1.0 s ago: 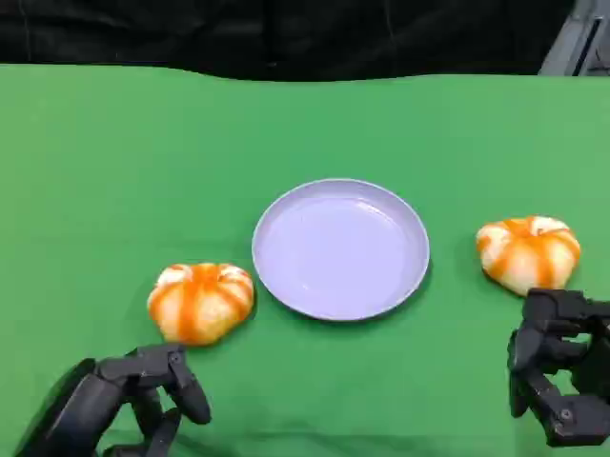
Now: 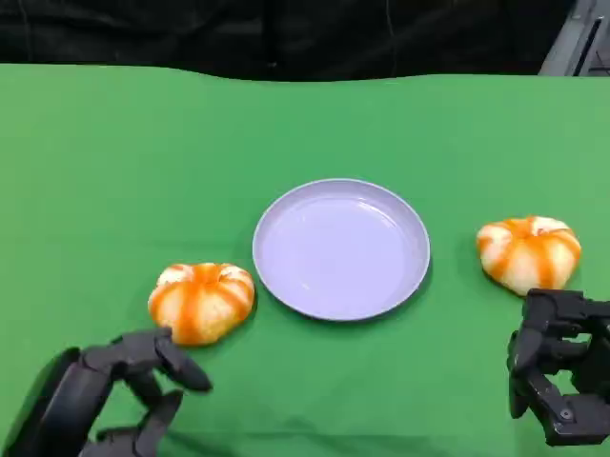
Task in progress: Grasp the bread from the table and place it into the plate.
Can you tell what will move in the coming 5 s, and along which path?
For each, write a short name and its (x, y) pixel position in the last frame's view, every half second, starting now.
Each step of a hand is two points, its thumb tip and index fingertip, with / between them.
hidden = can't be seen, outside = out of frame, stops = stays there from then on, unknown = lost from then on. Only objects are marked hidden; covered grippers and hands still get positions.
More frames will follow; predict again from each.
orange-striped bread ring: (201, 303) (201, 303) (201, 303) (201, 303) (201, 303) (201, 303) (202, 302) (204, 298) (194, 272) (242, 197) (312, 205)
left robot hand: (179, 392)/(209, 387) (198, 330)/(212, 226) (210, 336)/(209, 230) (206, 358)/(210, 264) (200, 360)/(203, 265) (204, 352)/(206, 260) (210, 347)/(211, 261) (215, 343)/(213, 262) (209, 309)/(198, 252) (251, 237)/(240, 175) (313, 246)/(313, 183)
right robot hand: (518, 415)/(513, 370) (514, 413)/(509, 368) (513, 417)/(508, 373) (515, 423)/(510, 378) (516, 427)/(508, 382) (517, 429)/(509, 386) (516, 429)/(508, 387) (514, 431)/(506, 387) (512, 432)/(502, 388) (511, 431)/(502, 388) (501, 435)/(491, 393)

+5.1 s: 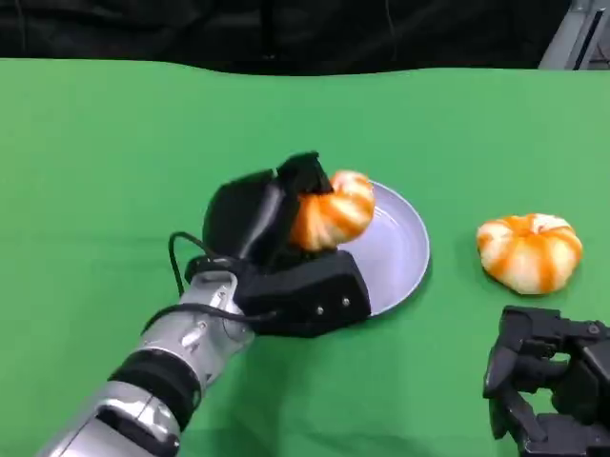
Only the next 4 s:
orange-striped bread ring: (327, 210) (344, 232) (344, 181) (327, 197) (346, 220) (357, 229) stops
left robot hand: (326, 252)/(330, 189) (320, 274)/(350, 215) (317, 264)/(345, 168) (309, 266)/(324, 185) (317, 276)/(327, 222) (322, 258)/(336, 190) (252, 331)/(266, 287) (170, 453)/(174, 407) (162, 451)/(163, 405)
right robot hand: (498, 436)/(489, 394) (491, 435)/(483, 394) (492, 428)/(483, 388) (492, 426)/(483, 385) (489, 430)/(480, 389) (486, 431)/(478, 391) (486, 428)/(477, 388) (497, 420)/(489, 381) (505, 419)/(499, 378)

